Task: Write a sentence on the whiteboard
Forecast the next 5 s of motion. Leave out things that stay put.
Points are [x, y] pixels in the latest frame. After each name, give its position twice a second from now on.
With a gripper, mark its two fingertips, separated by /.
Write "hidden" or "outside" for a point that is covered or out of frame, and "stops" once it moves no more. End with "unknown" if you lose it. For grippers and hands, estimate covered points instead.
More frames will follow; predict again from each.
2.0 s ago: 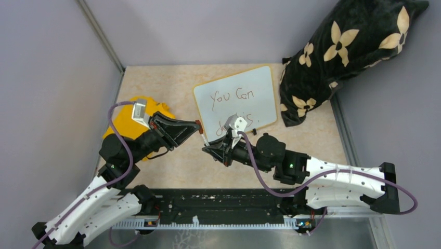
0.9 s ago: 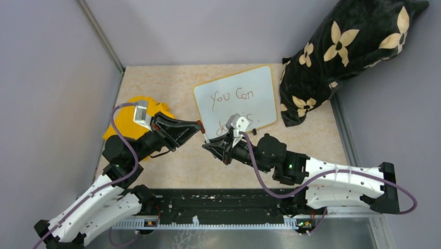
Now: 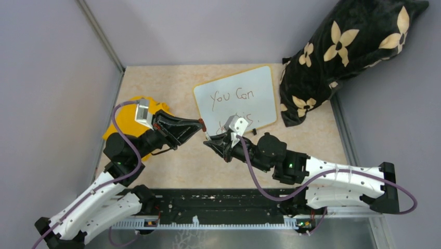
robot's left gripper: [203, 123]/[203, 124] [203, 122]/[203, 123] [202, 122]/[202, 123] [204, 125]/[204, 129] [202, 122]/[205, 136] [197, 113]/[202, 129] [200, 115]/[203, 126] [202, 119]/[204, 127] [205, 126]/[205, 126] stops

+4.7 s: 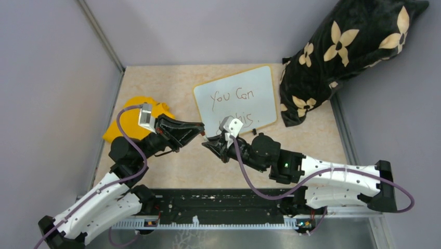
white marker pen: [207, 142] [207, 142] [207, 142] [208, 141] [212, 144] [218, 152] [224, 161] [227, 165] [228, 166] stops
red marker cap: [201, 130] [201, 130] [202, 131] [201, 130] [204, 134] [210, 143] [215, 153] hidden hidden hidden [220, 159]
robot's left gripper: [205, 128]/[205, 128] [205, 128]/[205, 128] [206, 129]/[206, 129] [203, 129]/[204, 130] [205, 129]/[208, 141] [187, 124]/[198, 137] [176, 125]/[193, 133] [175, 127]/[193, 134] [177, 129]/[195, 135] [179, 130]/[197, 135] [178, 131]/[197, 132]
robot's right gripper: [203, 140]/[204, 138] [203, 139]/[204, 138] [203, 140]/[204, 138] [202, 141]/[203, 140] [202, 140]/[203, 139] [217, 144]/[218, 143] [225, 164]/[226, 164] [228, 167]/[229, 166] [227, 168]/[230, 165] [225, 170]/[232, 163] [217, 157]/[233, 144]

